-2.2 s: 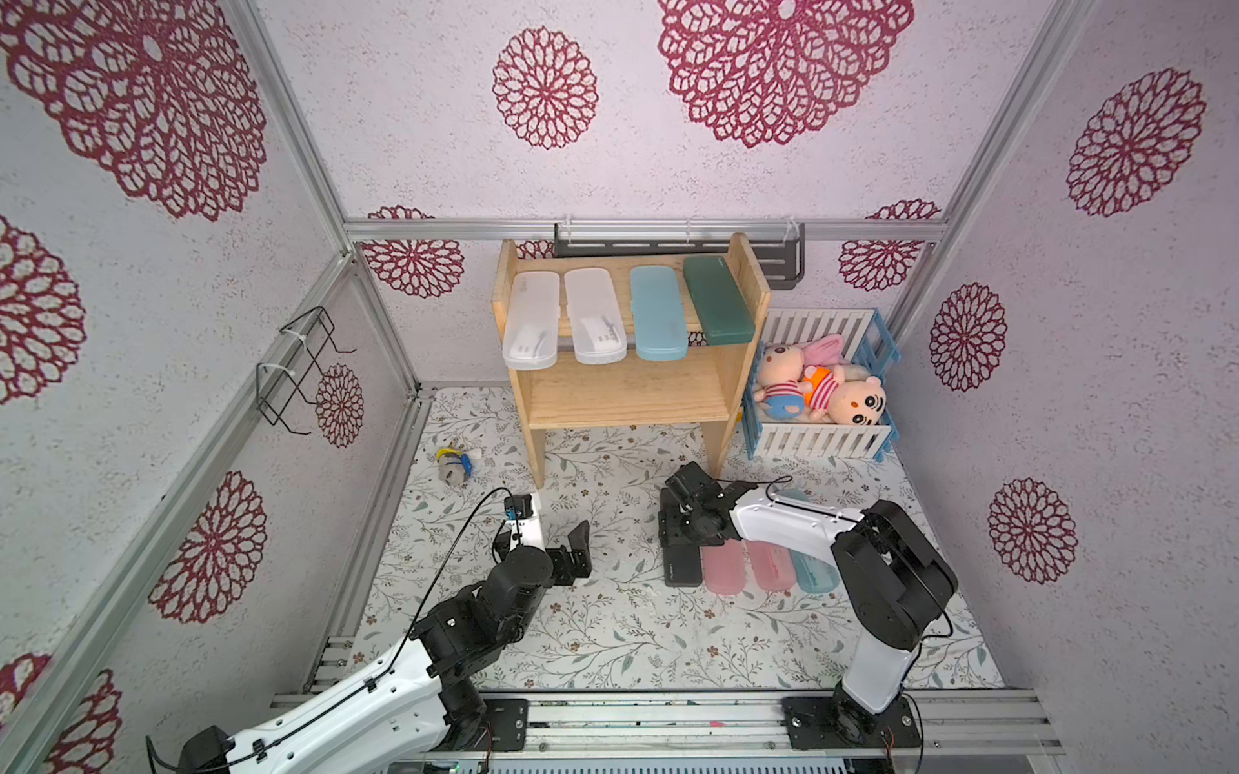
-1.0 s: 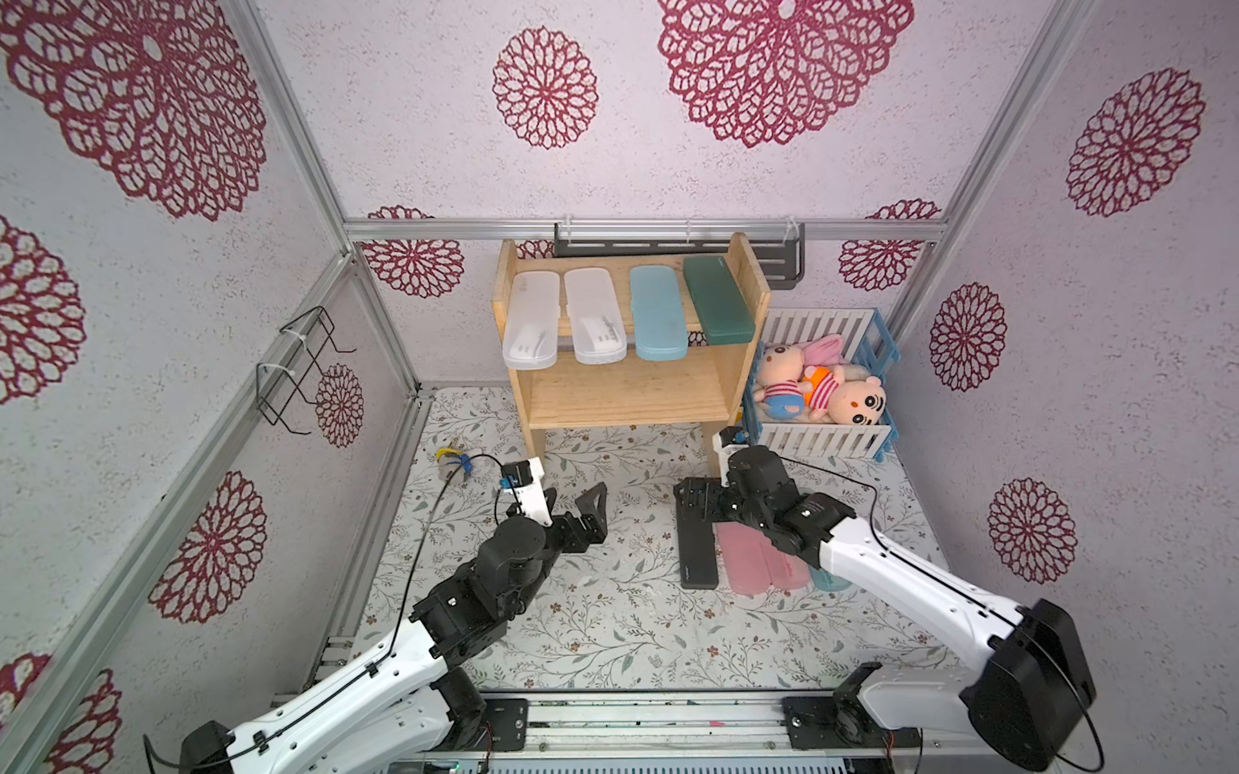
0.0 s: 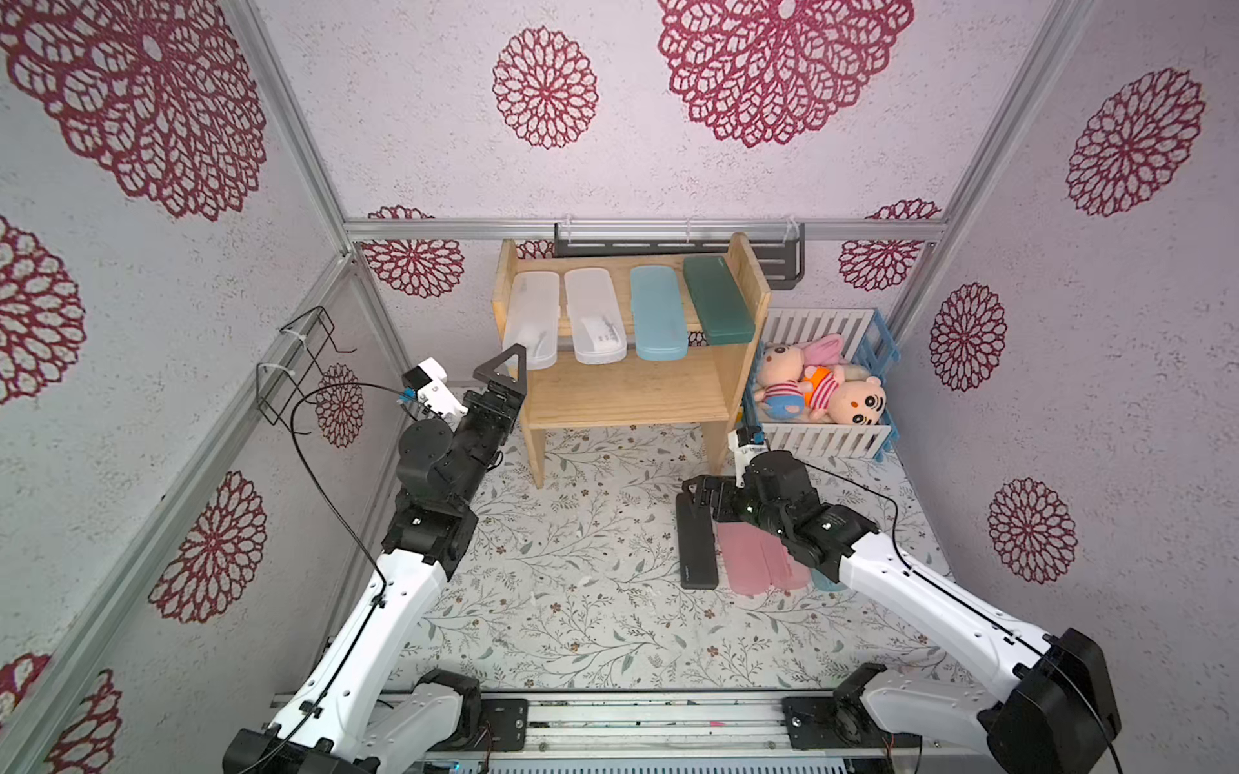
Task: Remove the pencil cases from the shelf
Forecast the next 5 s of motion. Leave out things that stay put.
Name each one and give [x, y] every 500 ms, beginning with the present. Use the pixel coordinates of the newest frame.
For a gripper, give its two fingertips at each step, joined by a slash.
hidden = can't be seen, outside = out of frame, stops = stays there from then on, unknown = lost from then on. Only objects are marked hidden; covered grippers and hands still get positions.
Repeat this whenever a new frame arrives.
frosted clear pencil case: [532, 319] [532, 319] [538, 311] [543, 311] [542, 336] [533, 412] [520, 427] [515, 436] [559, 475] [601, 511] [626, 535]
robot's left gripper: [510, 379]/[518, 347] [514, 356]/[516, 335] [516, 349]/[517, 344] [514, 351]/[514, 351] [503, 415]/[503, 415] [491, 487]/[492, 487] [480, 498]/[481, 498] [480, 509]/[481, 509] [445, 497]/[498, 525] [449, 498]/[497, 514] [455, 497]/[503, 513]
robot's right gripper: [684, 486]/[728, 486] [690, 482]/[734, 484] [690, 482]/[734, 483] [693, 480]/[737, 482] [684, 478]/[727, 469] [586, 474]/[613, 459] [504, 435]/[537, 426] [479, 422]/[514, 421] [504, 454]/[542, 450] [601, 516]/[638, 513] [603, 528]/[643, 523]

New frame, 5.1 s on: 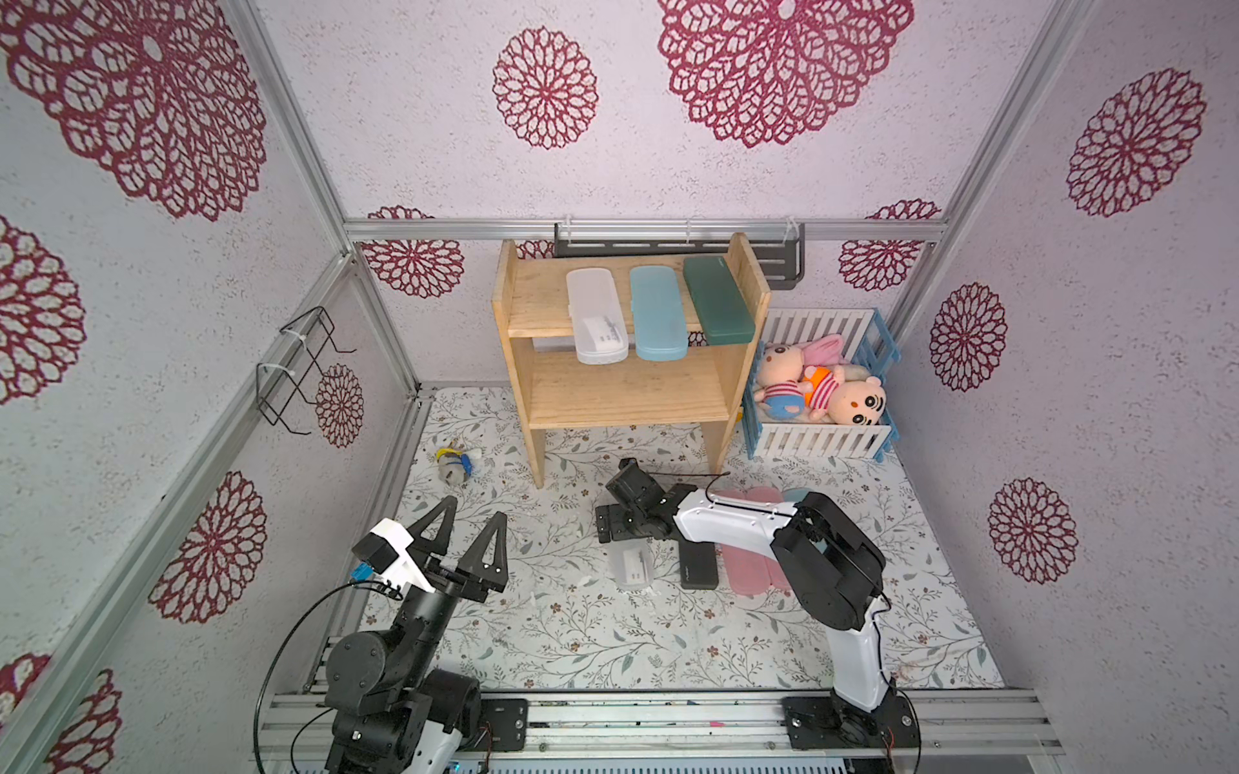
frosted clear pencil case: [629, 538] [629, 538] [634, 536] [653, 532] [669, 527] stops
robot's left gripper: [455, 497]/[503, 513] [450, 499]/[499, 511] [442, 502]/[494, 512] [441, 501]/[493, 510] [445, 497]/[497, 506] [460, 484]/[503, 488] [538, 417]/[558, 399] [567, 371]/[581, 344] [578, 359]/[589, 328] [586, 351]/[592, 331] [589, 345]/[590, 342]
robot's right gripper: [600, 525]/[644, 519] [565, 529]/[609, 518] [548, 541]/[590, 531] [573, 534]/[614, 528] [594, 534]/[636, 531] [613, 527]/[655, 527] [635, 501]/[678, 501] [666, 513]/[709, 514] [681, 511]/[725, 513] stops

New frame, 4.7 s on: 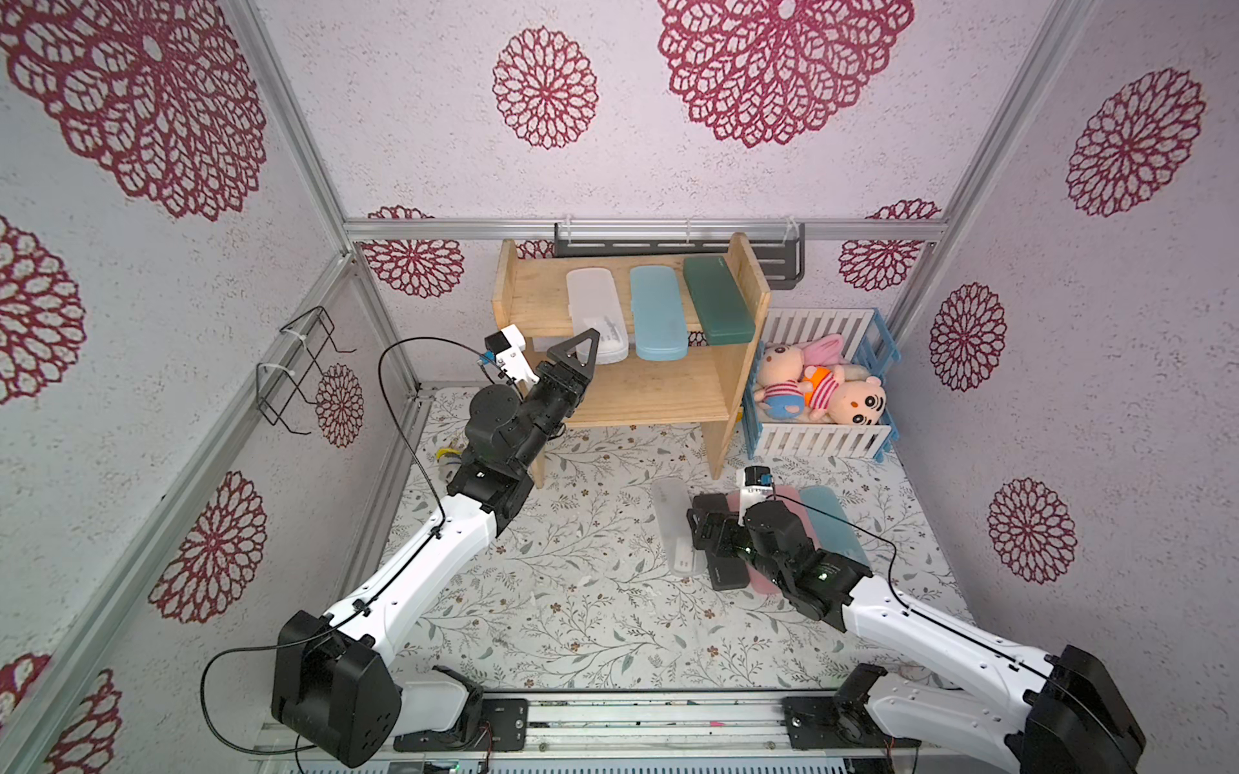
frosted clear pencil case with label: [596, 313] [592, 310] [554, 383] [503, 443] [507, 455] [512, 458] [527, 461] [566, 491] [605, 522] [629, 540] [633, 539]
robot's left gripper: [587, 345]/[591, 333] [585, 353]/[585, 353] [543, 442]/[544, 442] [498, 507]/[499, 508] [500, 517]/[501, 517] [502, 521]/[502, 521] [456, 513]/[506, 523] [440, 515]/[491, 508] [456, 508]/[506, 499] [457, 492]/[504, 482] [458, 461]/[502, 449]
robot's right gripper: [689, 513]/[733, 516] [689, 512]/[733, 514] [654, 509]/[693, 498] [588, 478]/[626, 460] [503, 466]/[548, 446] [471, 477]/[517, 459] [493, 479]/[536, 463] [598, 532]/[636, 524] [615, 538]/[652, 533] [602, 529]/[647, 521] [549, 520]/[591, 511]

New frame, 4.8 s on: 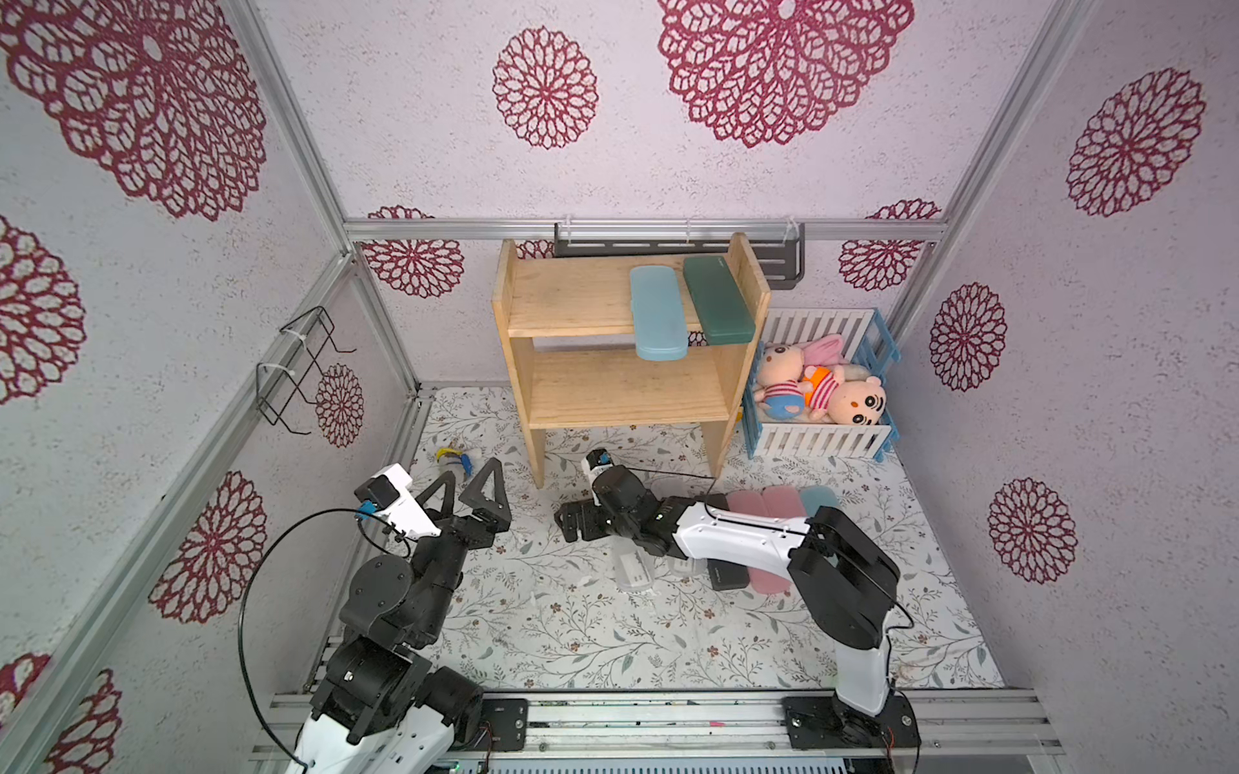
light blue pencil case: [658, 312] [658, 312] [658, 312] [658, 312] [658, 312] [663, 307] [638, 342] [562, 405] [508, 447] [508, 450] [534, 468]
robot's left gripper: [454, 474]/[499, 461] [477, 451]/[519, 438] [517, 429]/[550, 411] [597, 365]/[619, 338] [643, 348]/[656, 317] [657, 332]/[659, 326] [633, 368]/[633, 368] [529, 486]/[530, 486] [506, 509]/[506, 509] [506, 510]/[507, 510] [476, 502]/[525, 519]
robot's right gripper: [557, 516]/[600, 507] [564, 524]/[605, 517] [581, 519]/[624, 513] [657, 495]/[701, 495] [711, 499]/[756, 505] [716, 503]/[760, 509] [695, 500]/[737, 498] [611, 460]/[647, 446] [514, 448]/[559, 433] [475, 457]/[521, 439] [490, 473]/[530, 458]

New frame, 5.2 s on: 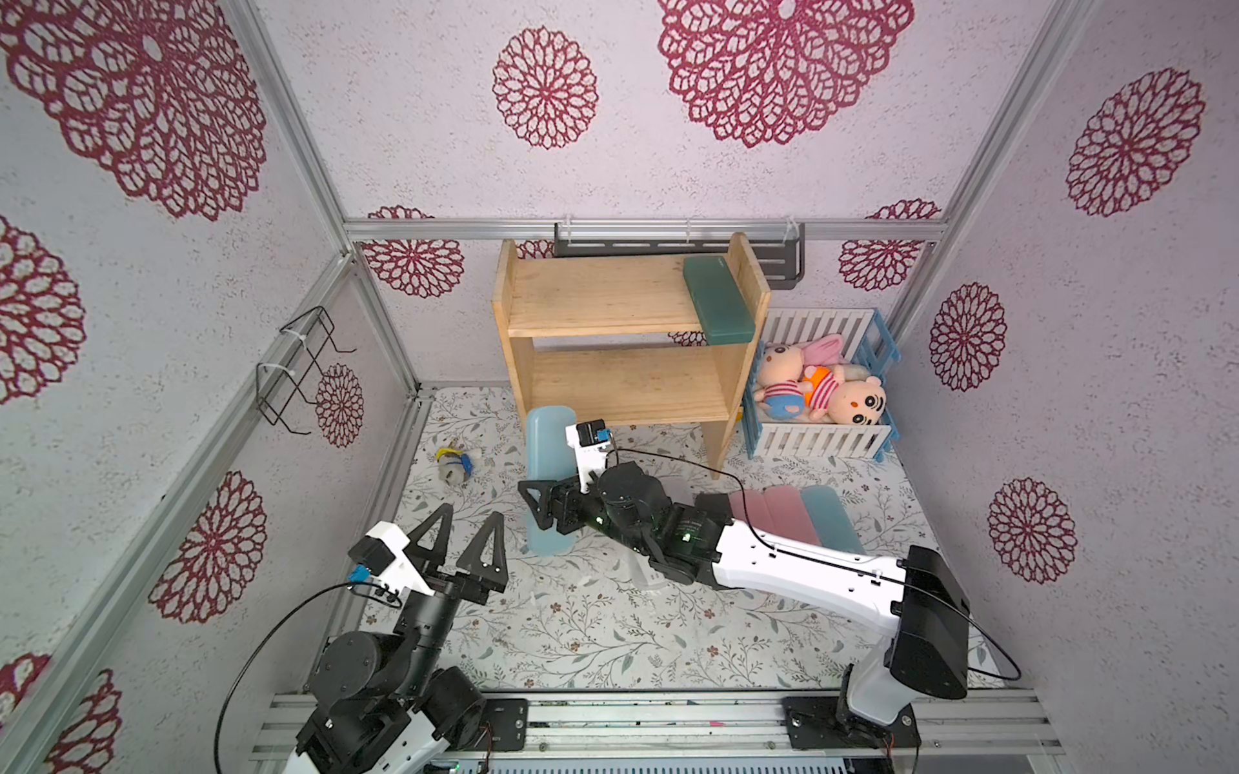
light blue pencil case: [552, 480] [571, 521] [580, 529] [589, 537] [596, 539] [601, 537] stops
robot's left gripper: [453, 505]/[503, 514] [442, 507]/[493, 504] [436, 513]/[487, 508] [436, 513]/[488, 507] [434, 508]/[487, 496] [413, 514]/[464, 492] [424, 509]/[477, 489] [480, 472]/[529, 456] [590, 399]/[621, 376] [676, 344]/[692, 313] [705, 336]/[719, 304]
robot's right gripper: [521, 484]/[560, 472] [548, 523]/[585, 516] [563, 523]/[599, 520] [571, 532]/[614, 528] [538, 522]/[582, 515] [514, 527]/[556, 520] [535, 526]/[577, 520] [565, 515]/[609, 510] [684, 502]/[729, 508] [732, 502]/[778, 514] [740, 507]/[786, 520]

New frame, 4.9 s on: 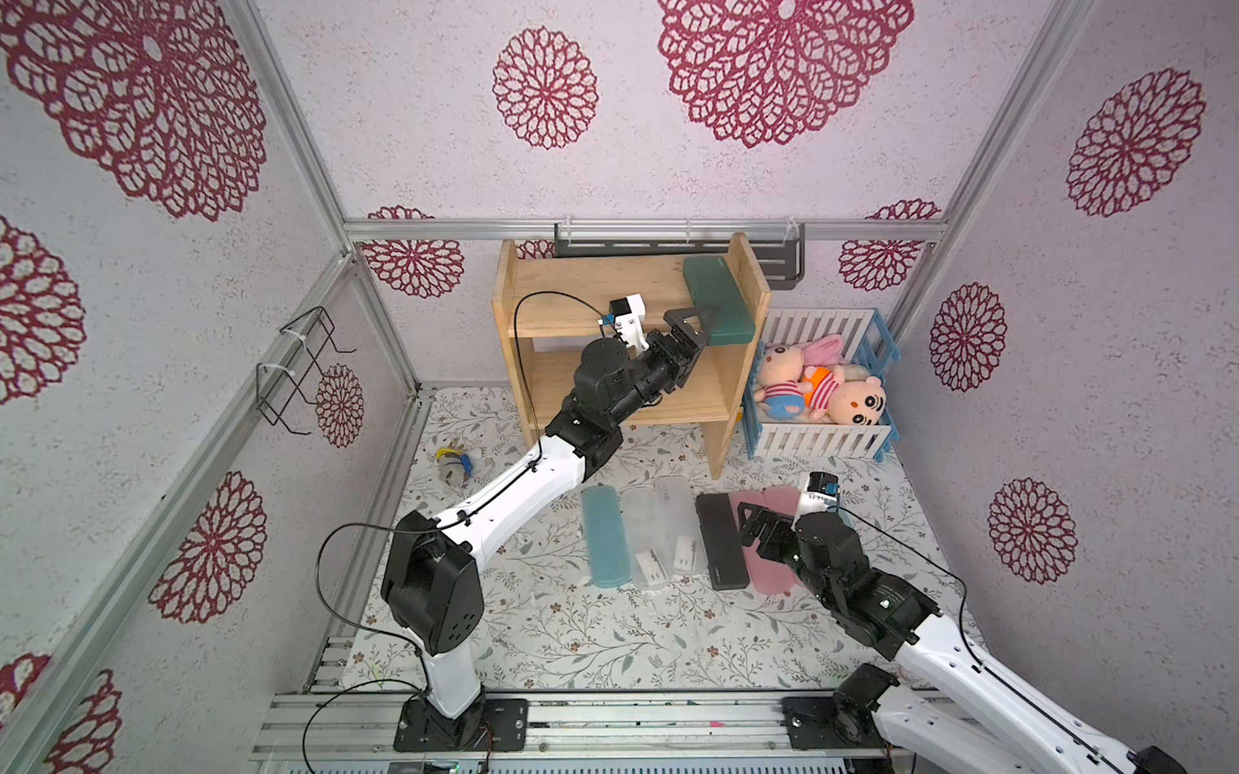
dark green pencil case: [718, 298] [717, 295] [714, 292] [684, 314] [614, 373] [549, 427] [507, 461] [497, 474] [505, 479] [539, 506] [554, 526]
robot's left gripper: [701, 337]/[716, 304] [717, 336]/[727, 319] [726, 341]/[732, 332] [720, 347]/[721, 345] [651, 421]/[653, 421] [556, 497]/[559, 498] [525, 528]/[529, 529] [520, 539]/[523, 540] [498, 539]/[533, 541] [426, 539]/[475, 521] [407, 541]/[461, 517]
robot's right gripper: [740, 507]/[786, 520] [740, 505]/[786, 517] [738, 504]/[783, 515] [741, 502]/[786, 513] [735, 454]/[776, 457] [607, 447]/[651, 429] [509, 467]/[555, 434] [471, 492]/[518, 458] [479, 500]/[512, 477] [541, 504]/[575, 495] [532, 532]/[566, 525]

